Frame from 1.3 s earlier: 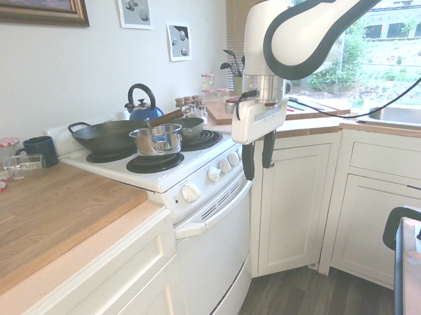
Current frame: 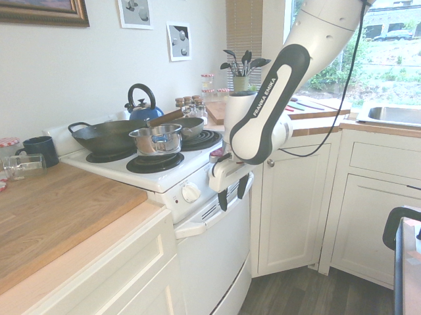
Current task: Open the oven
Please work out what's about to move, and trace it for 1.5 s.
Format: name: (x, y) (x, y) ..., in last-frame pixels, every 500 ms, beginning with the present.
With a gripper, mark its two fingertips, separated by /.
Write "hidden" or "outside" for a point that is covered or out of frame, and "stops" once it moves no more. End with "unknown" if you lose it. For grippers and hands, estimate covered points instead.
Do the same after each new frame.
white oven door: (215, 245) (216, 247) (224, 249) (243, 253)
robot gripper: (224, 211)/(240, 199) (223, 216)/(238, 203) (238, 221)/(250, 208) (276, 228)/(284, 214)

